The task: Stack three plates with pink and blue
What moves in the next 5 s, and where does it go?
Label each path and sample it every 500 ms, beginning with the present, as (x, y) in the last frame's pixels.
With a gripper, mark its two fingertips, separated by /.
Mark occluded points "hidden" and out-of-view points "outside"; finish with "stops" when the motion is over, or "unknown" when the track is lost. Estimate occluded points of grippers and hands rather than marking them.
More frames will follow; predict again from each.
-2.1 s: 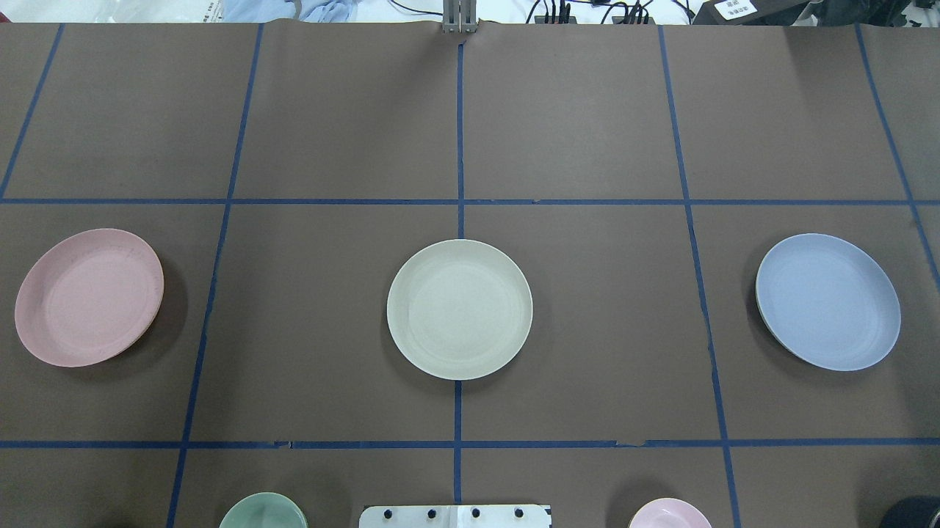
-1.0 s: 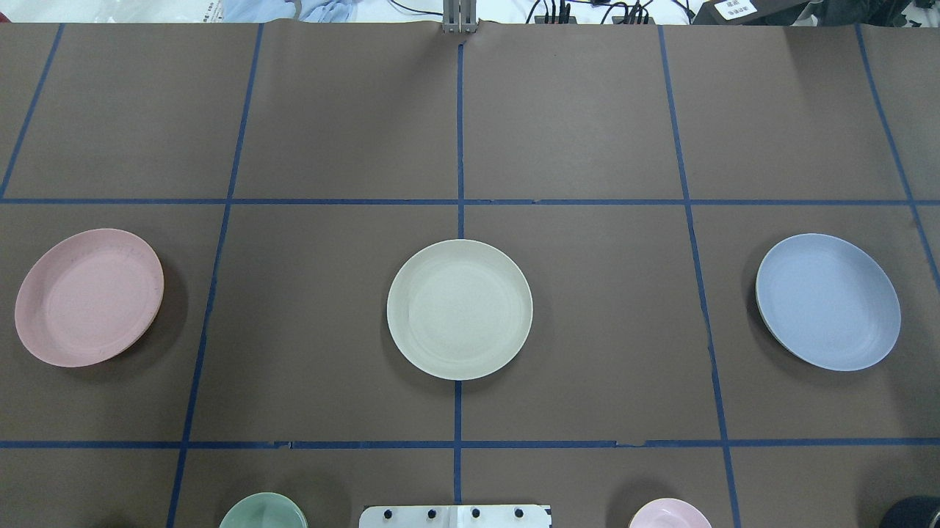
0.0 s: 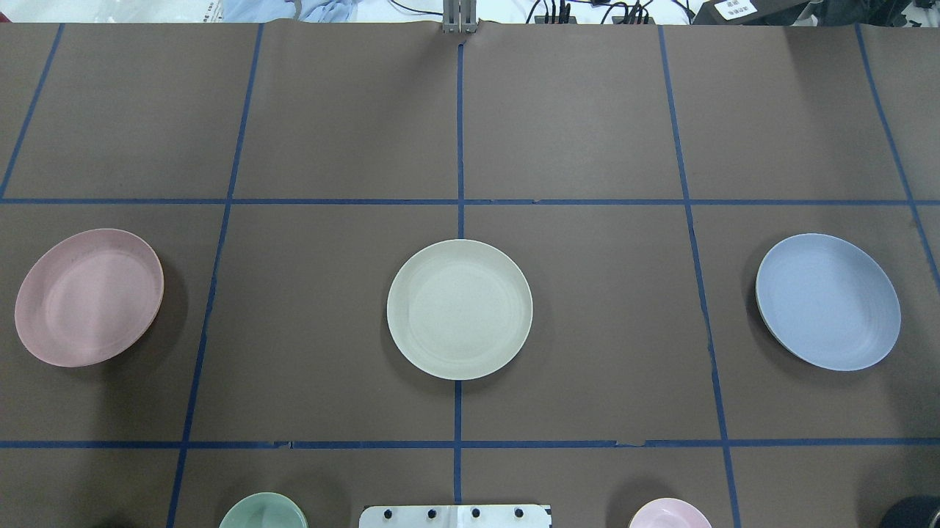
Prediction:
pink plate: (90, 298) (90, 298) (90, 298) (118, 287) (146, 277) (199, 264) (348, 257) (432, 287) (458, 311) stops
robot's left gripper: outside outside/(36, 265) (12, 282)/(46, 285) (30, 290)/(37, 291) (53, 283)/(55, 283) (110, 249)/(112, 249) (277, 258)/(279, 258) (365, 290)/(367, 290) (372, 311)/(390, 308) (285, 260)/(339, 264) (99, 194)/(151, 219)
robot's right gripper: outside outside outside outside outside outside outside outside outside outside (913, 278)/outside

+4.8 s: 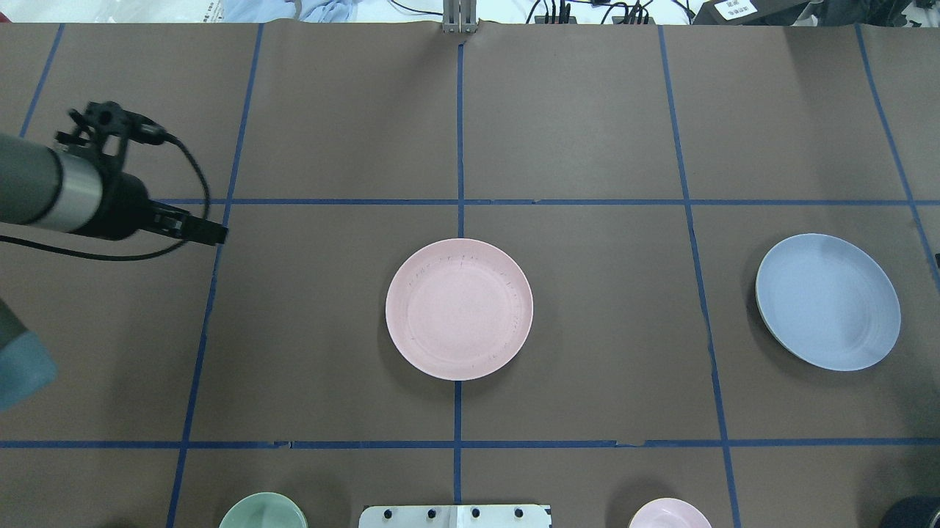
blue plate: (827, 302) (827, 302) (827, 302) (779, 280) (714, 249) (649, 218) (570, 232) (483, 273) (458, 302) stops
robot's left gripper: (169, 220)/(222, 237) (30, 180)/(84, 210) (20, 180)/(73, 210) (19, 181)/(73, 211) (19, 182)/(73, 211) outside/(54, 211) outside/(30, 203) outside/(28, 202) outside/(29, 204) outside/(20, 214) outside
robot's right gripper: (937, 262)/outside (886, 299)/(933, 290) (874, 308)/(906, 302) (883, 308)/(894, 306) (858, 278)/(861, 278) (750, 210)/(752, 211) (600, 229)/(602, 229) (527, 277)/(530, 278) (519, 291)/(535, 293) (522, 251)/(578, 257) (637, 177)/(696, 170)

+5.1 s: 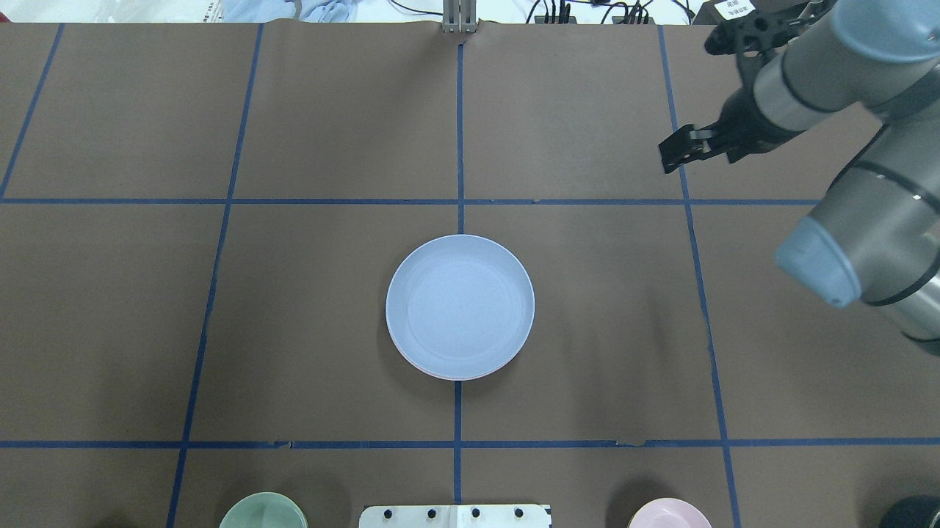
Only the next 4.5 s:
robot's right gripper: (669, 168)/(728, 158) (847, 171)/(901, 153) outside outside outside outside outside outside stops

